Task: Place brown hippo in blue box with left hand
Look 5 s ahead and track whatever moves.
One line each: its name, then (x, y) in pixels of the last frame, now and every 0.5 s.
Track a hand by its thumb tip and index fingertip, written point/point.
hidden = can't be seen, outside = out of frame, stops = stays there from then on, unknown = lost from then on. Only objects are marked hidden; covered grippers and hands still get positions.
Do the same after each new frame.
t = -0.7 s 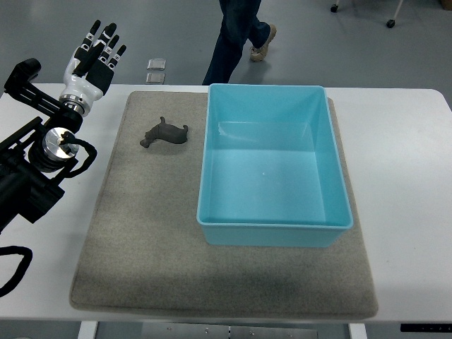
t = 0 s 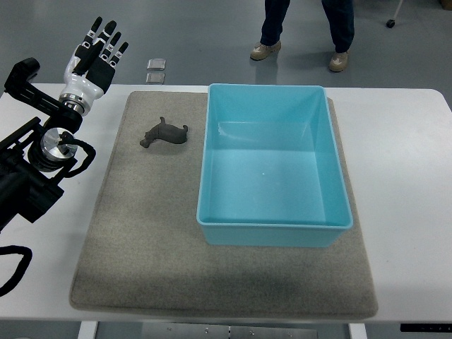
black and white robot hand: (114, 23)/(100, 18) (107, 17)/(94, 12) (101, 11)/(89, 5) (103, 10)/(92, 1) (141, 36)/(129, 12) (152, 75)/(149, 32) (158, 104)/(162, 55) (159, 126)/(171, 81) (160, 140)/(176, 100) (161, 149)/(178, 112) (168, 144)/(181, 118)

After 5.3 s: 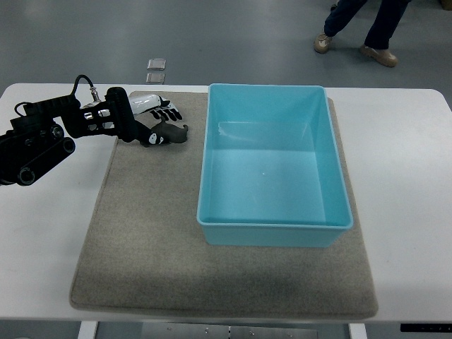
brown toy hippo: (166, 133) (166, 133) (167, 114) (204, 73) (261, 109) (271, 138) (282, 167) (285, 178) stops
black and white robot hand: (169, 141)/(182, 118) (169, 138)/(178, 124) (171, 119)/(180, 105) (206, 80)/(218, 64) (262, 116)/(280, 96) (269, 147)/(298, 115) (277, 177)/(315, 134) (281, 110)/(295, 55) (248, 32)/(230, 0) (181, 7)/(151, 0) (123, 15)/(100, 16)

